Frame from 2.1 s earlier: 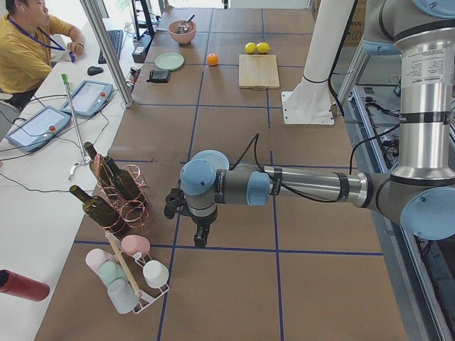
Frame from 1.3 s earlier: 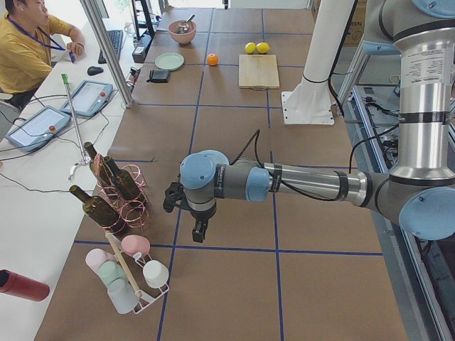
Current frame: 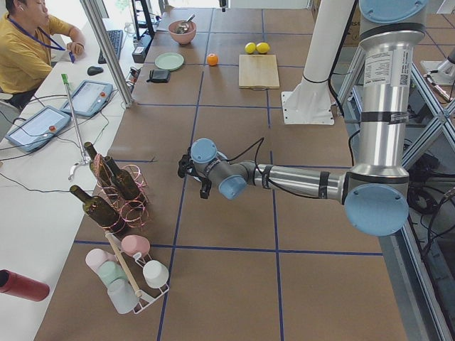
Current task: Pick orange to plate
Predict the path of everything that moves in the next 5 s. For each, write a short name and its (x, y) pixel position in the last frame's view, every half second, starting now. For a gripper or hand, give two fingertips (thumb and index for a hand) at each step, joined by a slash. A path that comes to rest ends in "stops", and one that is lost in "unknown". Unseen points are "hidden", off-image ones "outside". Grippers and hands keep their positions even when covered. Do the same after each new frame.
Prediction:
light blue plate: (209, 164) (209, 165) (208, 166) (213, 158) (218, 137) (222, 108) (224, 100) (223, 102) stops
robot's left gripper: (207, 194)/(212, 175) (207, 192)/(211, 174) (209, 189)/(212, 175) (211, 179)/(211, 178) (208, 141)/(208, 141) (224, 111)/(224, 111) (225, 113)/(225, 112) (224, 116)/(224, 114) (223, 110)/(223, 101) stops
robot's right gripper: (224, 13)/(221, 8) (224, 14)/(221, 10) (223, 14)/(221, 10) (223, 14)/(220, 10) (222, 14)/(219, 9) (222, 14)/(219, 10) (222, 14)/(218, 10) (221, 17)/(217, 13) (217, 28)/(215, 23) (214, 47)/(213, 42) (212, 56)/(213, 51)

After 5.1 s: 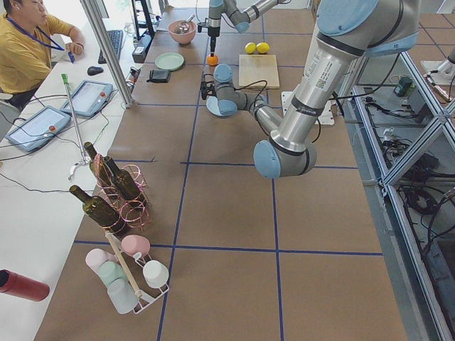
orange: (213, 60) (213, 60) (213, 60) (212, 60) (211, 61) (210, 61) (227, 91) hidden hidden hidden hidden
human hand on the left: outside outside outside (62, 49)/(67, 50) (66, 49)/(71, 50) (70, 49)/(75, 50) (72, 52)/(77, 52) stops
robot's left gripper: (222, 108)/(222, 98) (222, 109)/(222, 99) (222, 108)/(222, 98) (222, 108)/(222, 98) (222, 105)/(222, 95) (219, 104)/(219, 93) (212, 115)/(214, 103) (211, 122)/(213, 108) stops
robot's right gripper: (212, 57)/(213, 51) (211, 62)/(211, 55) (211, 64)/(212, 57) (212, 64)/(212, 57) (213, 63)/(213, 59) (210, 71)/(212, 67) (222, 95)/(224, 90) (224, 101)/(226, 95) (220, 105)/(222, 98) stops

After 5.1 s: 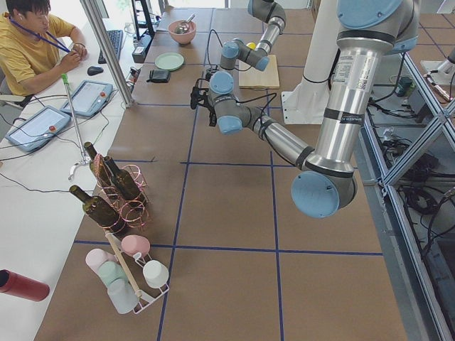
robot's left gripper: (211, 123)/(214, 108) (212, 124)/(214, 109) (211, 140)/(216, 126) (192, 174)/(202, 161) (188, 204)/(200, 187) (197, 220)/(208, 198) (197, 222)/(206, 199) (192, 232)/(200, 207) (196, 241)/(202, 216) (199, 243)/(205, 218) (200, 242)/(205, 216)
robot's right gripper: (219, 107)/(222, 99) (217, 96)/(220, 88) (221, 64)/(221, 57) (220, 37)/(217, 31) (223, 16)/(220, 11) (228, 10)/(226, 5) stops

